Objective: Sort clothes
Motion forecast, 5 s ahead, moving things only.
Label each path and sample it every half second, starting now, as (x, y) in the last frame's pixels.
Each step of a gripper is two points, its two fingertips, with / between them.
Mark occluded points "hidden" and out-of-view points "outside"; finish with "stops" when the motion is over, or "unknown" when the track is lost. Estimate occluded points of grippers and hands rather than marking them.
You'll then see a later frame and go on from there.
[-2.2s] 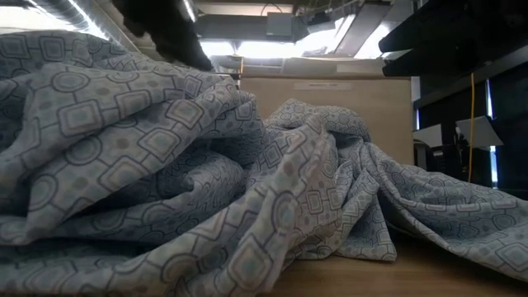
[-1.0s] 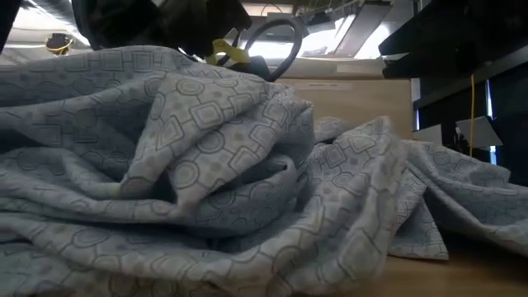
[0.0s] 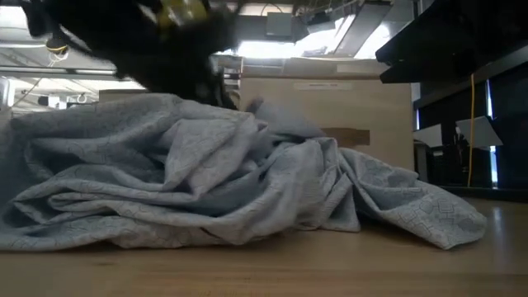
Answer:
light blue patterned garment: (221, 177) (216, 139) (188, 96) (161, 60) (133, 25) (141, 21) (183, 65) hidden hidden hidden hidden
left gripper: (241, 120)/(234, 124) (234, 35)/(229, 40) outside outside outside outside (206, 30)/(201, 34) (199, 70)/(193, 73) (190, 120)/(183, 121) (189, 132)/(171, 134) (188, 109)/(167, 112)

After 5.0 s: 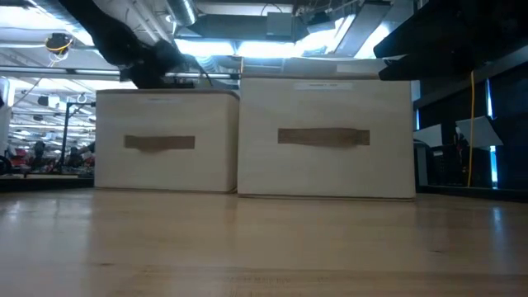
left gripper: (188, 109)/(167, 112) (189, 59)/(174, 63) (187, 21)/(178, 22) (171, 27)/(166, 17) (154, 39)/(150, 32) (145, 61)/(143, 57) (140, 71)/(138, 67) (138, 75)/(136, 70) (140, 79)/(138, 76) (139, 84)/(137, 80) (134, 72)/(132, 68)
right gripper: (374, 52)/(379, 75) (372, 47)/(378, 72) (364, 45)/(369, 71) (345, 41)/(344, 69) (370, 25)/(362, 54) (399, 52)/(387, 78) (427, 53)/(407, 82) (456, 45)/(425, 74) (489, 25)/(445, 71) (500, 15)/(453, 70) (498, 16)/(452, 68)

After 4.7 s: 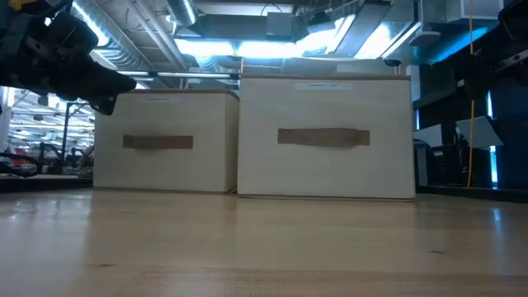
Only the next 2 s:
left gripper: (137, 85)/(135, 81) (133, 64)/(130, 60) (135, 68)/(133, 64) stops

